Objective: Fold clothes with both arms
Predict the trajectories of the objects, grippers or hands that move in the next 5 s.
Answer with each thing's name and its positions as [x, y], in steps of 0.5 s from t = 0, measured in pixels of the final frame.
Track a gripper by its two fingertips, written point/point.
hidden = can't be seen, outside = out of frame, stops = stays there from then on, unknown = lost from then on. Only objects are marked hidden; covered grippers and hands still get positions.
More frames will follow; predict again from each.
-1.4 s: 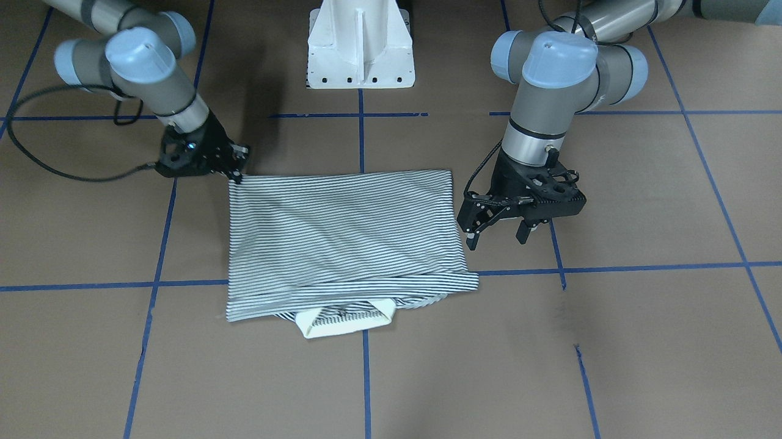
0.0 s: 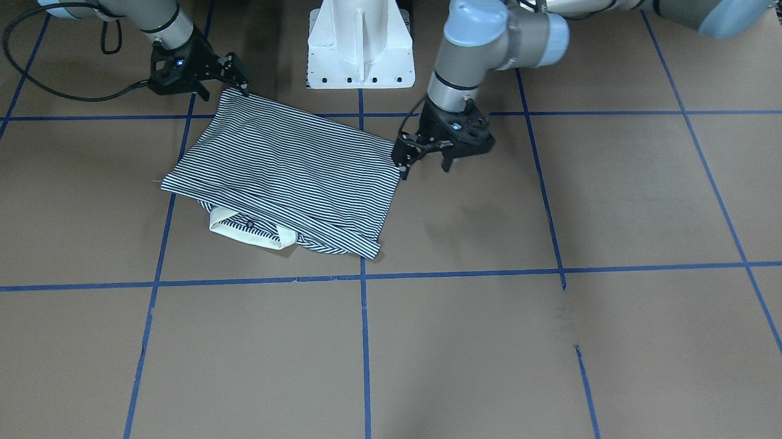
striped shirt with white collar: [291, 178] [291, 178] [291, 178] [291, 178] [291, 178] [294, 179] [307, 187] [327, 207] [348, 227] [364, 244] [364, 244]
robot's left gripper: [441, 170]/[402, 177] [417, 151]/[385, 165] [421, 154]/[392, 169] [418, 151]/[392, 164] [409, 155]/[398, 160] [408, 153]/[407, 153] [430, 179]/[429, 179] [451, 256]/[450, 256] [438, 322]/[437, 322] [447, 345]/[431, 346] [471, 318]/[426, 317]
robot's right gripper: [247, 97]/[212, 101] [254, 112]/[215, 118] [255, 114]/[217, 121] [255, 115]/[217, 121] [255, 115]/[216, 121] [254, 115]/[216, 121] [254, 116]/[216, 122] [256, 121]/[218, 126] [258, 126]/[220, 131] [255, 135]/[216, 140] [260, 167]/[217, 170]

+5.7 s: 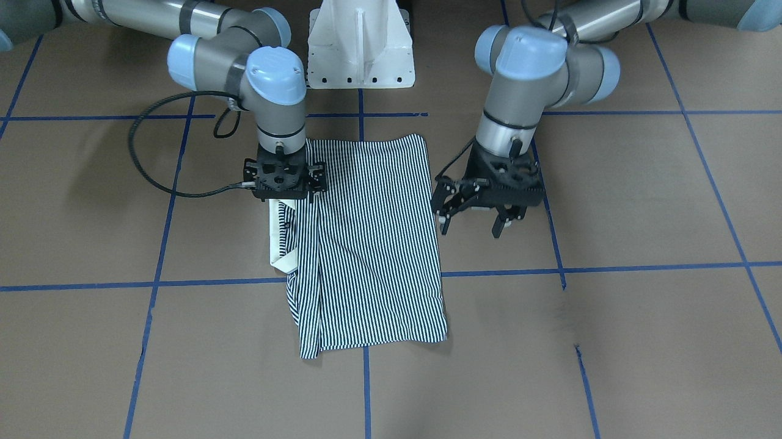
robot's left gripper: [492, 237]/[444, 234] [499, 212]/[451, 208] [500, 211]/[452, 206] [499, 211]/[452, 206] [498, 211]/[450, 206] [489, 206]/[442, 202] stops
robot's right gripper: [311, 201]/[267, 200] [323, 184]/[281, 183] [322, 180]/[281, 180] [310, 182]/[270, 182] [295, 185]/[253, 183] [268, 186]/[224, 184] [296, 194]/[253, 195] [306, 204]/[264, 206] [301, 198]/[259, 199] [304, 191]/[263, 193] [301, 191]/[260, 192]

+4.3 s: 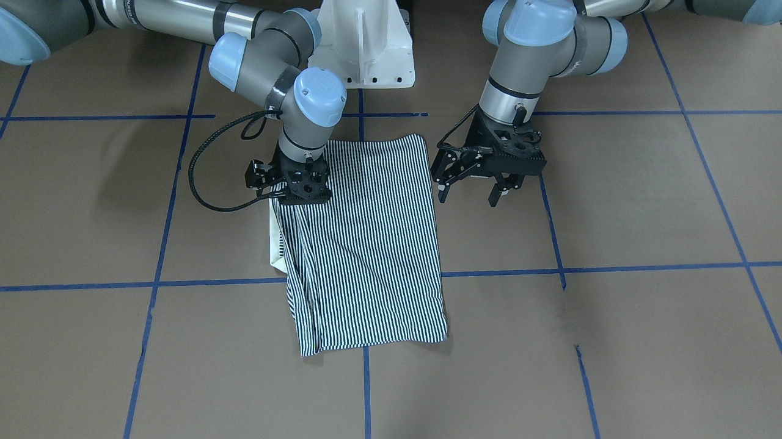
robot's left gripper: [489, 205]/[442, 201] [487, 205]/[441, 201] [485, 205]/[438, 201] [481, 206]/[435, 201] [481, 204]/[435, 198] [506, 209]/[459, 203] [526, 210]/[478, 204] [526, 210]/[478, 205] [524, 208]/[476, 204] [474, 170]/[437, 178] [438, 137]/[407, 153]
robot's right gripper: [303, 193]/[261, 195] [304, 191]/[263, 192] [295, 194]/[253, 194] [258, 195]/[214, 193] [267, 204]/[221, 204] [319, 250]/[274, 256] [320, 272]/[276, 279] [280, 296]/[232, 303] [242, 300]/[189, 308] [259, 258]/[207, 264] [256, 237]/[206, 241]

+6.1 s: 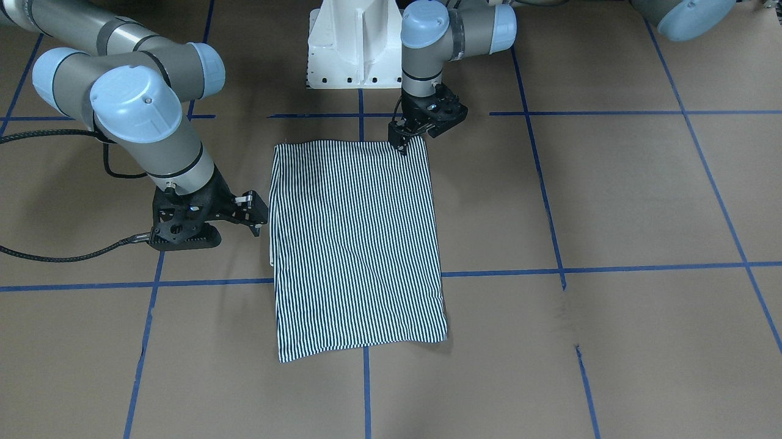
robot's left gripper: [430, 138]/[403, 154] [425, 143]/[406, 154] [415, 146]/[414, 147] [413, 138]/[411, 139] stops
robot's right gripper: [257, 233]/[206, 237] [257, 231]/[206, 235] [257, 229]/[206, 233] [287, 195]/[242, 191] [328, 161]/[293, 147] [338, 157]/[310, 137] [340, 162]/[313, 141] [335, 159]/[308, 138] [332, 157]/[311, 141] [330, 156]/[315, 145] [326, 151]/[324, 150]

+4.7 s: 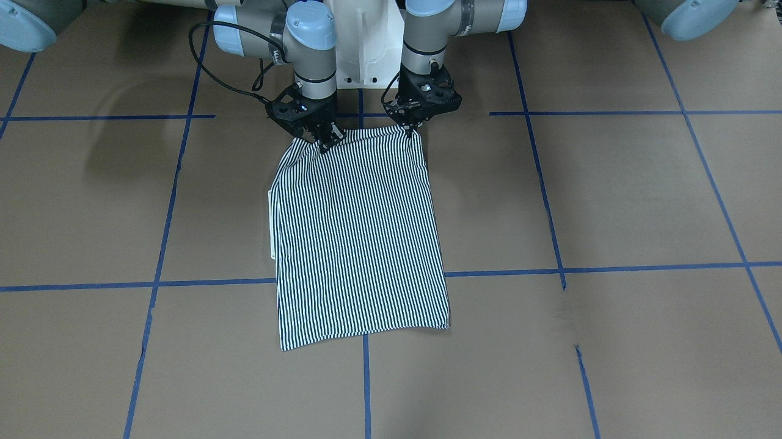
striped shirt with white collar: [359, 235] [359, 233] [365, 217] [369, 206] [369, 218] [370, 235] [371, 242] [371, 249] stops
robot's left gripper: [411, 136]/[409, 136] [408, 132]/[407, 133] [403, 105]/[402, 106] [407, 97]/[405, 97] [413, 128]/[411, 128] [416, 168]/[414, 168] [433, 216]/[429, 218] [487, 277]/[458, 290] [522, 273]/[483, 285] [582, 265]/[540, 272] [587, 263]/[545, 270]
robot's right gripper: [326, 153]/[321, 149] [328, 148]/[326, 147] [334, 129]/[332, 128] [339, 124]/[337, 123] [338, 157]/[336, 156] [353, 203]/[351, 202] [356, 257]/[353, 255] [351, 319]/[320, 303] [364, 302]/[319, 292] [364, 270]/[319, 270] [335, 282]/[291, 288]

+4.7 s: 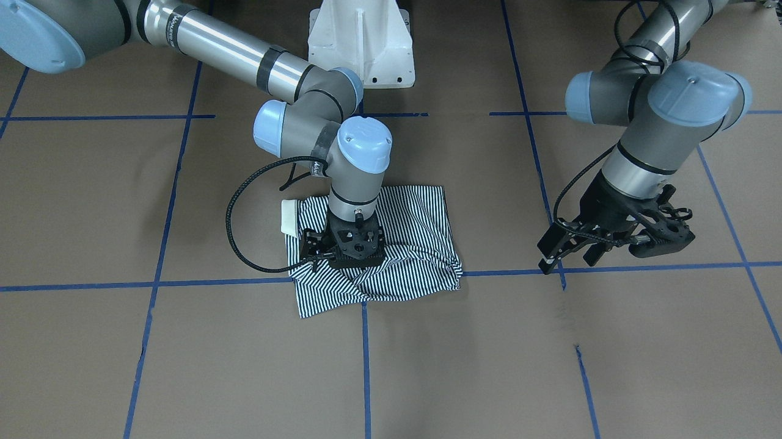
robot's left gripper: [586, 264]/[544, 271] [587, 263]/[545, 270] [601, 264]/[559, 270] [754, 253]/[704, 253] outside outside outside outside outside stops
robot's right gripper: [360, 268]/[316, 271] [305, 298]/[259, 305] [205, 335]/[147, 349] [5, 328]/outside outside outside outside outside outside stops

